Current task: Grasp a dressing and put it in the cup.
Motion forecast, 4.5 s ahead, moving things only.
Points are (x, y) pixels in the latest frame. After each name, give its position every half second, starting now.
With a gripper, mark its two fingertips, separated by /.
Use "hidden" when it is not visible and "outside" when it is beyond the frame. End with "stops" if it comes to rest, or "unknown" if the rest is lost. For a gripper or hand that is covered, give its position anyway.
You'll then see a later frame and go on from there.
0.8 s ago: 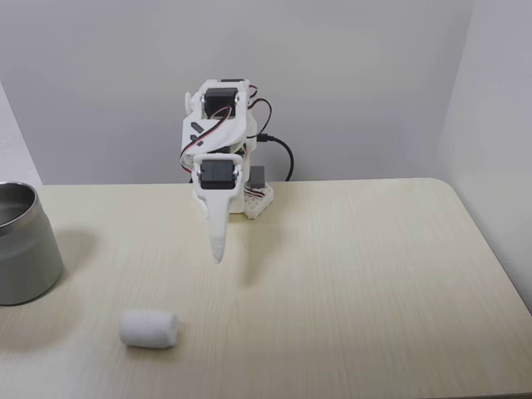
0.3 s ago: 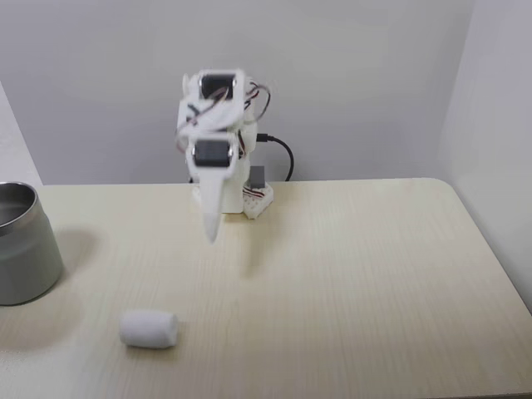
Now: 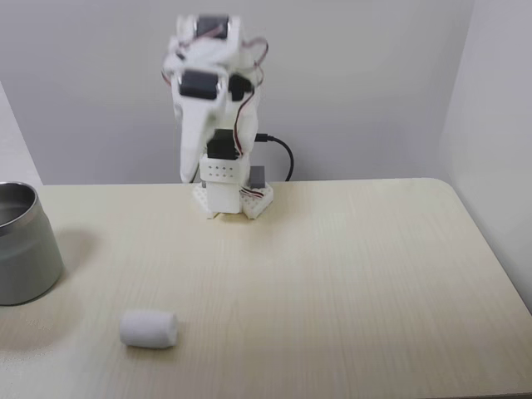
white gauze roll: (149, 329) (149, 329) (149, 329) (149, 322) (143, 279) (126, 197) (66, 158) hidden hidden hidden
white robot gripper: (185, 183)/(188, 179) (165, 251)/(174, 227) (153, 320)/(163, 279) (155, 349)/(159, 314) (148, 297)/(153, 280) (133, 216)/(140, 201) (60, 175)/(81, 165) outside outside outside

